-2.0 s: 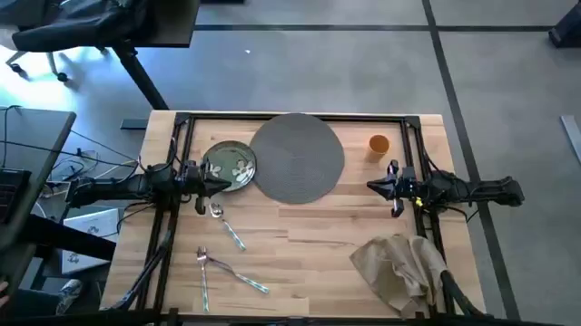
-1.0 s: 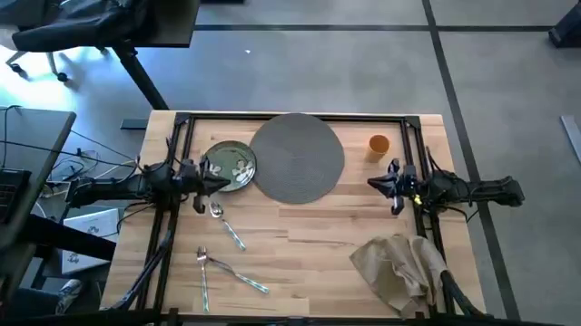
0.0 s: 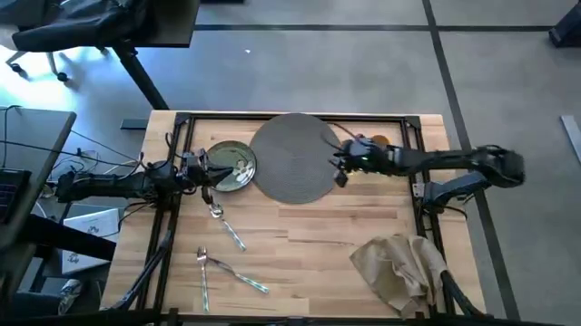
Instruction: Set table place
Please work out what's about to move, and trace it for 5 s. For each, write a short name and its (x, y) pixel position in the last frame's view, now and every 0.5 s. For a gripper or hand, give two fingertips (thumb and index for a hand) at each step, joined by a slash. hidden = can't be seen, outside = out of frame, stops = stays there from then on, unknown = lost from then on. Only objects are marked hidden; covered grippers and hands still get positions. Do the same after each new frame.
round gray placemat: (296, 158) (296, 158) (297, 175) (300, 193) (307, 197) stops
left gripper: (233, 170)/(233, 168) (234, 170)/(234, 168) (235, 173)/(235, 171) (239, 174)/(239, 172) (246, 171)/(246, 169) (253, 179)/(253, 177) (260, 190)/(260, 189) (266, 198)/(266, 197) (266, 194)/(266, 193) stops
right gripper: (330, 160)/(330, 162) (307, 168)/(308, 170) (302, 186)/(303, 187) (304, 205)/(305, 206) (301, 200)/(303, 202) (320, 214)/(324, 217) (345, 232)/(350, 238) (365, 247)/(371, 254) stops
human hand: outside (9, 283)/(10, 297) (5, 277)/(13, 283) (5, 276)/(14, 283) (7, 279)/(11, 292) (6, 281)/(9, 295) (5, 284)/(8, 297) (4, 285)/(7, 299) (4, 286)/(7, 300) outside outside

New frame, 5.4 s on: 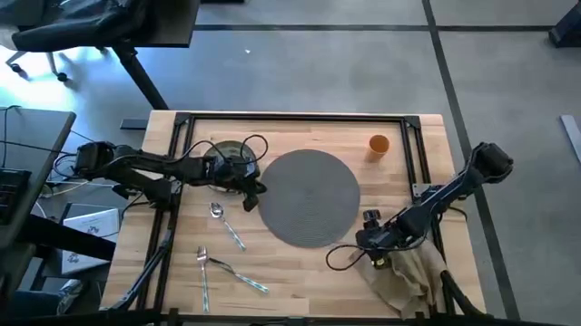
beige cloth napkin: (402, 272) (403, 272) (400, 266) (381, 238) (372, 227) (367, 221) (365, 216) (362, 212) (351, 204) (316, 191) (303, 187)
left gripper: (267, 190)/(267, 188) (271, 198)/(271, 196) (279, 200)/(279, 198) (284, 196)/(284, 194) (300, 209)/(299, 200) (316, 224)/(317, 213) (320, 220)/(320, 212) (320, 212)/(320, 207) (313, 202)/(313, 200) (271, 175)/(271, 173) (259, 161)/(259, 159)
right gripper: (361, 249)/(369, 258) (357, 257)/(360, 260) (355, 245)/(356, 247) (346, 192)/(346, 194) (341, 175)/(341, 177) (340, 164)/(340, 166) (342, 161)/(342, 163) (344, 160)/(344, 161) (349, 156)/(349, 158) (367, 147)/(367, 150) (374, 126)/(375, 129)

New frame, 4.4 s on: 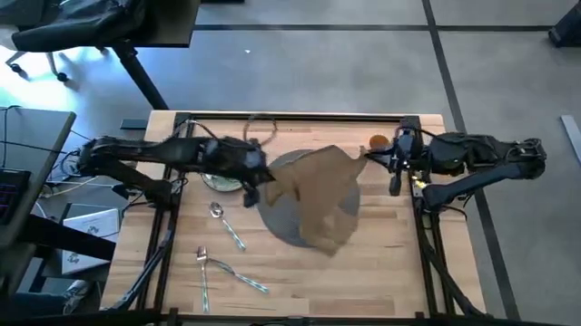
beige cloth napkin: (319, 193) (304, 185) (300, 194) (296, 203) (291, 213) (292, 213) (294, 212) (302, 207) (305, 209) stops
left gripper: (274, 179)/(274, 177) (259, 157)/(259, 155) (260, 177)/(261, 175) (262, 197)/(263, 195) (263, 216)/(265, 215) (263, 216)/(265, 215) (265, 214)/(266, 212) (272, 202)/(273, 200) (278, 212)/(281, 204) (283, 223)/(290, 208) (286, 240)/(292, 228)
right gripper: (364, 153)/(364, 156) (379, 122)/(380, 125) (352, 141)/(354, 145) (324, 159)/(328, 165) (296, 177)/(302, 186) (295, 184)/(299, 189) (301, 185)/(303, 188) (338, 169)/(338, 171) (346, 181)/(346, 183) (354, 193)/(354, 195) (353, 193)/(353, 195)

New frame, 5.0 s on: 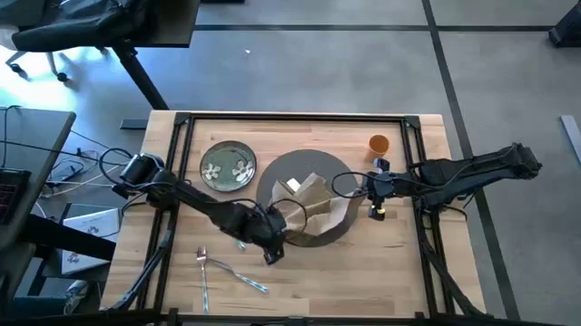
left gripper: (286, 240)/(292, 228) (282, 233)/(289, 221) (285, 228)/(290, 214) (289, 225)/(293, 210) (297, 222)/(301, 210) (293, 192)/(300, 181) (289, 213)/(295, 200) (301, 216)/(306, 203) (311, 216)/(314, 203) (318, 216)/(320, 207) (312, 197)/(315, 189)

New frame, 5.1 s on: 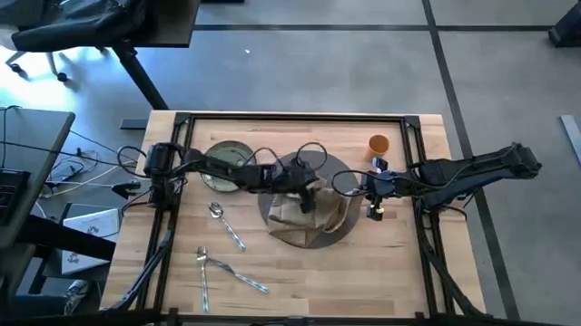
beige cloth napkin: (308, 212) (308, 212) (308, 212) (309, 211) (309, 211) (309, 210) (309, 210) (309, 210) (309, 210) (307, 206) (305, 181)
left gripper: (310, 193)/(313, 184) (307, 220)/(311, 208) (314, 211)/(316, 203) (313, 189)/(316, 179) (311, 188)/(315, 179) (310, 187)/(313, 179) (309, 187)/(314, 175) (317, 191)/(320, 182) (317, 186)/(318, 181) (304, 172)/(305, 169) (257, 140)/(257, 138)
right gripper: (351, 192)/(351, 194) (351, 192)/(351, 194) (351, 192)/(351, 194) (351, 191)/(351, 193) (351, 191)/(351, 192) (350, 190)/(350, 192) (350, 190)/(350, 192) (350, 189)/(350, 191) (350, 189)/(350, 191) (354, 181)/(354, 182) (371, 147)/(371, 149)

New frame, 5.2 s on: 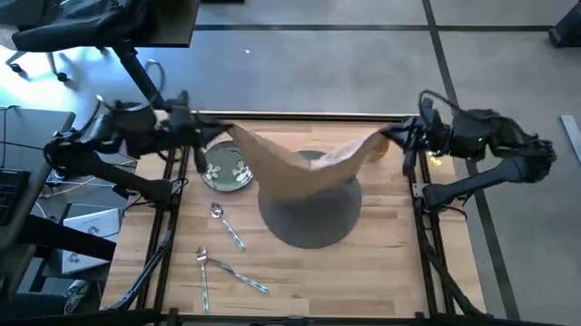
beige cloth napkin: (304, 168) (310, 149) (311, 169) (312, 188) (313, 206) (312, 216) (311, 226) (311, 231) stops
left gripper: (233, 126)/(233, 124) (239, 119)/(239, 117) (242, 154)/(242, 152) (245, 190)/(245, 188) (247, 222)/(247, 220) (248, 242)/(249, 240) (249, 261)/(251, 259) (251, 273)/(252, 271) (252, 279)/(254, 277) (253, 281)/(258, 274) (253, 281)/(260, 271)
right gripper: (379, 130)/(379, 132) (382, 115)/(382, 117) (385, 140)/(385, 142) (389, 165)/(389, 167) (390, 190)/(390, 192) (384, 217)/(384, 218) (377, 243)/(378, 245) (376, 261)/(377, 262) (377, 272)/(378, 274) (373, 269)/(379, 278) (372, 268)/(379, 278)

